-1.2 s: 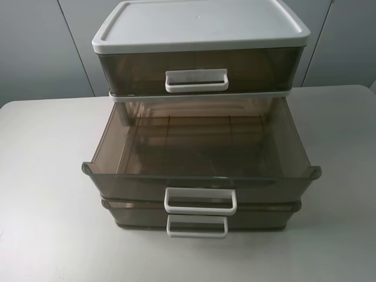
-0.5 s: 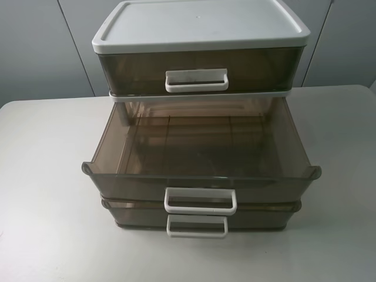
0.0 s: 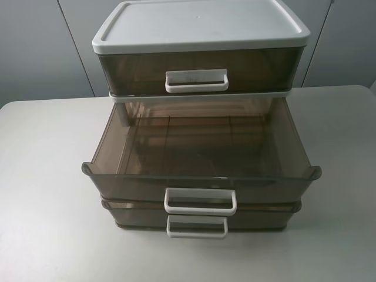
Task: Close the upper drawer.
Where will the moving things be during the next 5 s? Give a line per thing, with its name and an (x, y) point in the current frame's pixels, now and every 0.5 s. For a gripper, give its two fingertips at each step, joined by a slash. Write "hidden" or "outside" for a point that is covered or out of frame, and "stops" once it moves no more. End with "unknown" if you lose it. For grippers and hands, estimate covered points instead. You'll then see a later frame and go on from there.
translucent brown drawer with white handle: (201, 153) (201, 153) (201, 153) (201, 153) (203, 143) (205, 136) (206, 134) (204, 129) (202, 123) (201, 118) (201, 116)
black robot gripper: outside (268, 83)/(300, 29) (274, 241)/(211, 219) (216, 280)/(184, 270) (211, 248)/(189, 235) (220, 238)/(199, 220) (244, 264)/(211, 238) (231, 241)/(207, 220) (218, 218)/(202, 202) (206, 198)/(198, 185) (204, 192)/(197, 179)

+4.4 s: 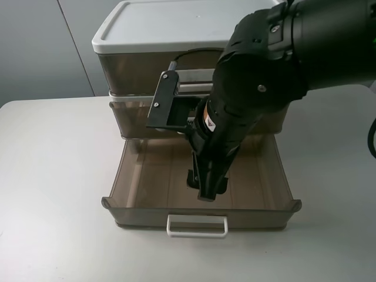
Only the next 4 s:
black robot gripper: (206, 199)/(199, 186) (205, 193)/(197, 180) (230, 192)/(212, 181) (273, 196)/(236, 188) outside outside outside outside outside

